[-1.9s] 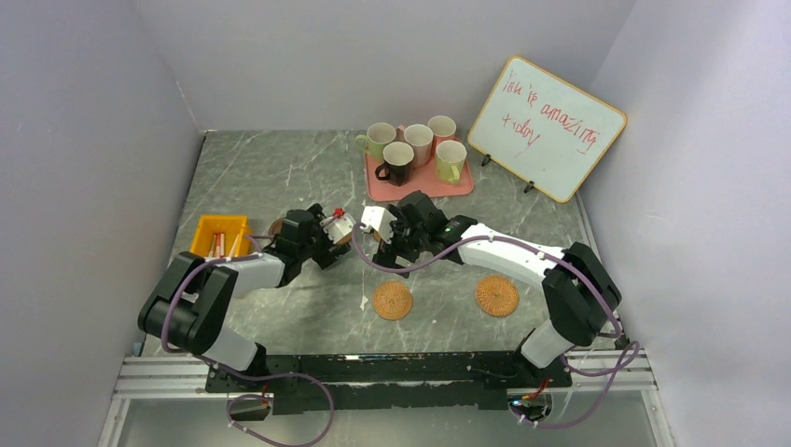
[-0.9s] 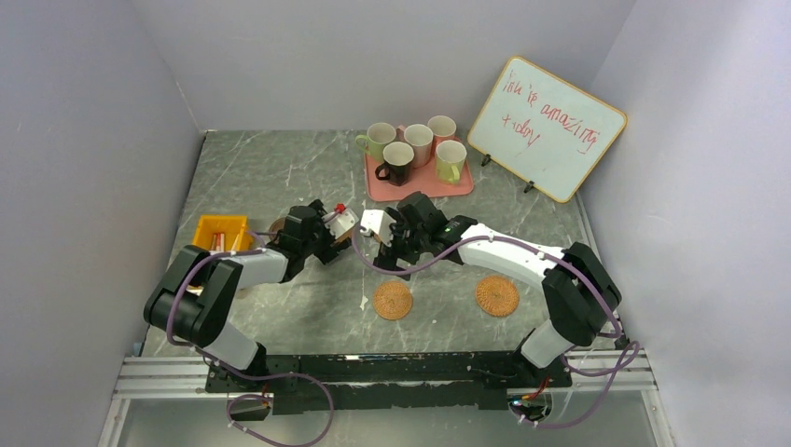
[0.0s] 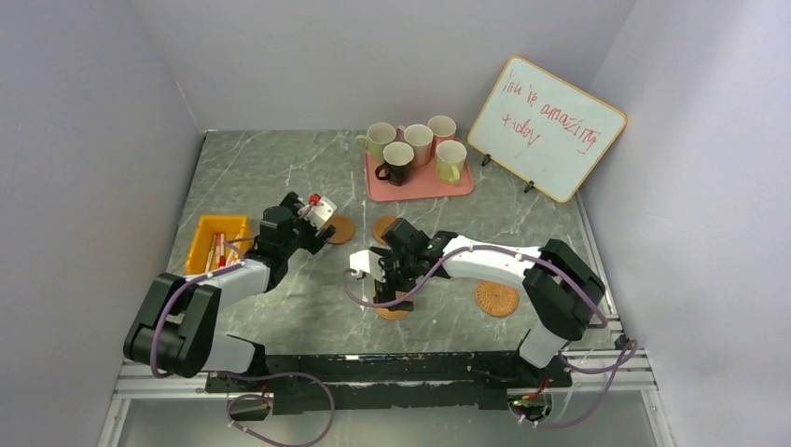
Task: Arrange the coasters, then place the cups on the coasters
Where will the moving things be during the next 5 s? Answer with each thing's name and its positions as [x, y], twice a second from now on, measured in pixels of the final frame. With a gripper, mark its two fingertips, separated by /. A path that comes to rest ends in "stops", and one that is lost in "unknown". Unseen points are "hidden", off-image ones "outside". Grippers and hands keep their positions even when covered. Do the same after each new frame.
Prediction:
woven round coaster: [393, 300] [393, 300] [395, 298] [397, 297] [400, 294] [411, 277] [427, 260] [438, 246] [441, 237] stops
robot's right gripper: [390, 310]/[386, 276] [393, 312]/[389, 277] [402, 307]/[397, 273] [402, 296]/[399, 260] [412, 289]/[412, 254] [422, 274]/[426, 240] [443, 257]/[453, 225] [454, 239]/[470, 210] [453, 233]/[470, 206] stops

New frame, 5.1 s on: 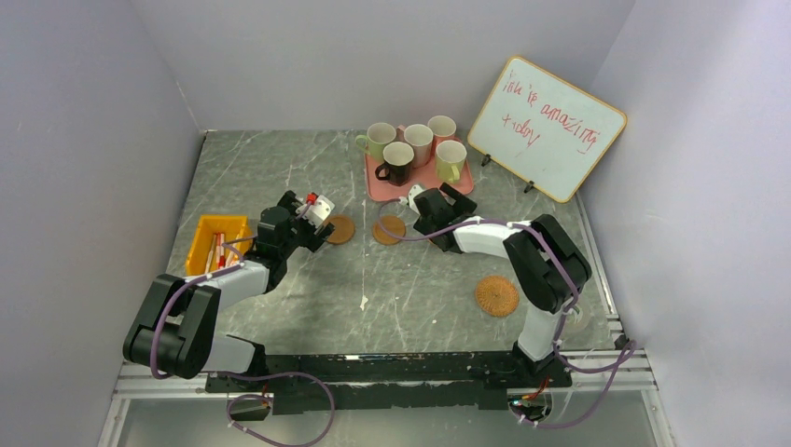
woven round coaster: [497, 295] [497, 295] [497, 295] [497, 295] [497, 295] [497, 295] [497, 295] [497, 295] [497, 295] [497, 286] [500, 254]
robot's right gripper: [451, 228]/[469, 202] [451, 216]/[474, 192] [448, 221]/[470, 197] [449, 230]/[469, 204] [449, 230]/[469, 204] [449, 228]/[469, 203] [449, 225]/[470, 201] [459, 215]/[484, 189] [494, 276]/[510, 243] [501, 289]/[513, 256] [506, 248]/[527, 222]

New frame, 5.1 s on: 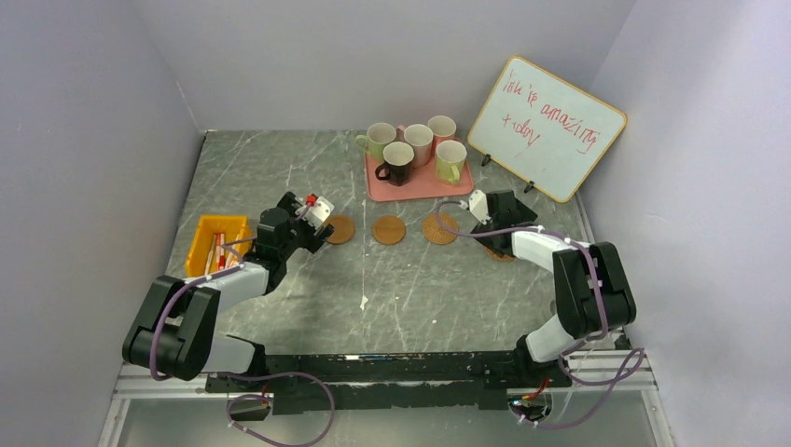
woven round coaster: [501, 245] [494, 231] stops
robot's left gripper: [296, 204]/[323, 226] [296, 204]/[323, 226] [296, 204]/[323, 226] [296, 204]/[323, 226] [296, 204]/[323, 226] [296, 204]/[323, 226] [296, 204]/[323, 226] [296, 204]/[323, 226] [296, 204]/[323, 226] [296, 204]/[323, 226] [316, 154]/[341, 179]
robot's right gripper: [504, 242]/[525, 217] [499, 228]/[522, 206] [499, 227]/[523, 205] [499, 227]/[523, 206] [496, 228]/[521, 206] [498, 226]/[523, 205] [499, 226]/[524, 205] [499, 216]/[524, 195] [472, 167]/[503, 147] [440, 167]/[472, 150] [454, 173]/[487, 159]

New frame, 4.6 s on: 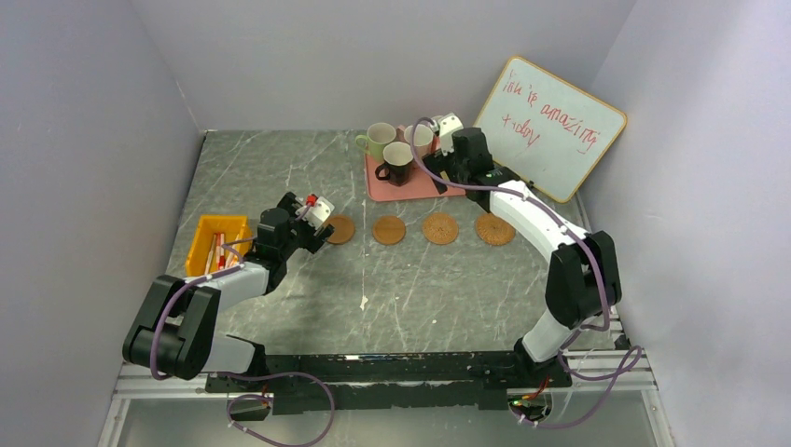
black mug with white interior: [397, 163] [397, 163] [397, 163] [397, 163] [397, 163] [398, 163] [397, 165] [390, 169] [361, 166] [332, 163] [295, 173]
robot's left gripper: [297, 204]/[323, 226] [330, 145]/[355, 171] [369, 170]/[388, 194] [373, 166]/[392, 188] [373, 158]/[391, 177] [379, 166]/[391, 179] [388, 171]/[390, 173] [378, 175]/[381, 178] [362, 157]/[366, 160] [324, 160]/[327, 162] [281, 187]/[285, 189]
robot's right gripper: [441, 176]/[472, 159] [461, 170]/[495, 158] [461, 167]/[495, 156] [457, 173]/[490, 161] stops

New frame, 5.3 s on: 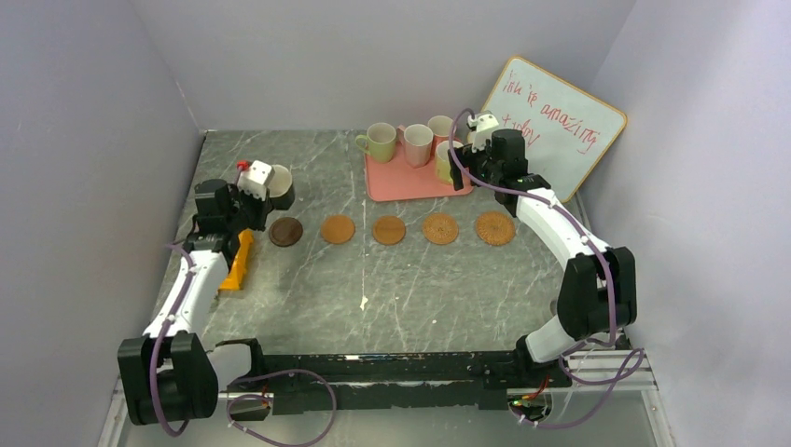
black mug with white interior: [278, 186] [281, 197] [282, 205] [282, 210] stops
robot's left gripper: [267, 202]/[271, 204] [268, 210]/[273, 212] [270, 219]/[274, 221] [269, 223]/[274, 225] stops

